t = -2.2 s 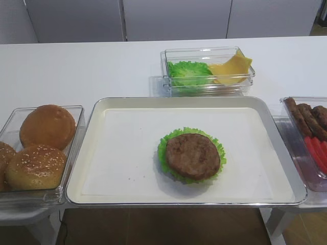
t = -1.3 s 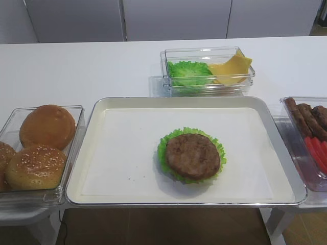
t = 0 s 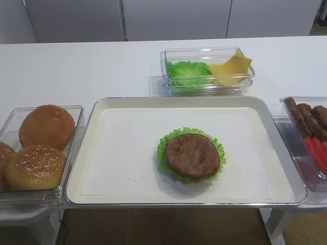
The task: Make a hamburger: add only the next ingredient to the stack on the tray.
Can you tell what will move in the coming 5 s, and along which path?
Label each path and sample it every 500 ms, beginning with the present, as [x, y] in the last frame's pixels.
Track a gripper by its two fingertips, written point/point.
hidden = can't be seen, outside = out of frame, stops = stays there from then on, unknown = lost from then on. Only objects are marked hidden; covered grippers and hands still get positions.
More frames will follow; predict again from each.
sesame top bun: [2, 165] [2, 165] [2, 165] [2, 165] [2, 165] [2, 165] [3, 163] [3, 143] [9, 66] [78, 75] [158, 102]
robot's left gripper: outside outside outside outside outside outside outside outside outside [69, 44]/[72, 36] [148, 85]/[153, 79]

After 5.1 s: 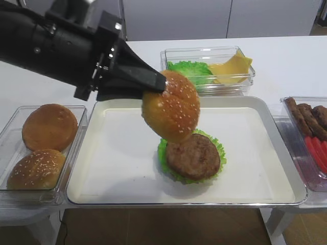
sesame top bun: [171, 107] [197, 121] [200, 132] [198, 136] [195, 134] [197, 139] [195, 140] [196, 136] [198, 134] [197, 134] [197, 138]
robot's left gripper: [156, 93]/[161, 88] [183, 108]/[188, 102] [186, 116]/[191, 109] [189, 128]/[193, 122] [180, 120]/[184, 114] [183, 124]/[187, 118] [181, 128]/[186, 123] [183, 124]/[187, 118] stops

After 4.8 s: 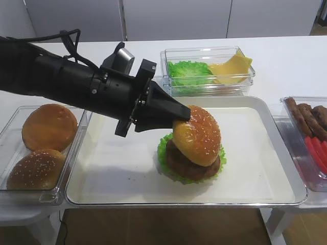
sesame top bun: [197, 136] [196, 141] [196, 137] [197, 137] [196, 140] [191, 141] [190, 143] [188, 144] [186, 143] stops
robot's left gripper: [184, 123]/[187, 117] [182, 128]/[186, 123] [182, 124]/[186, 119] [183, 126]/[188, 118] [181, 130]/[189, 117] [177, 132]/[187, 117] [174, 134]/[188, 115] [179, 139]/[193, 120] [175, 137]/[191, 119] stops

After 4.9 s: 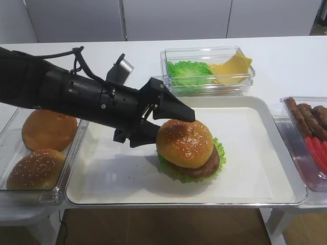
sesame top bun: [185, 143] [185, 143] [185, 144] [185, 145] [185, 146] [187, 147] [189, 148] stops
robot's left gripper: [173, 137]/[192, 118] [174, 136]/[193, 116] [165, 138]/[186, 121] [161, 135]/[183, 119] [163, 137]/[185, 120] [162, 135]/[184, 119] [163, 133]/[185, 116] [163, 134]/[185, 116] [149, 125]/[172, 111] [88, 117]/[114, 112] [1, 109]/[31, 109]

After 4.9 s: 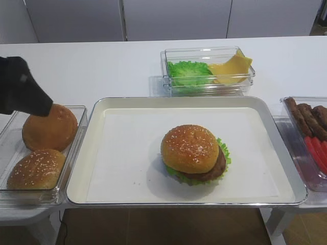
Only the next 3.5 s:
robot's left gripper: [14, 107]/[44, 108] outside outside stops

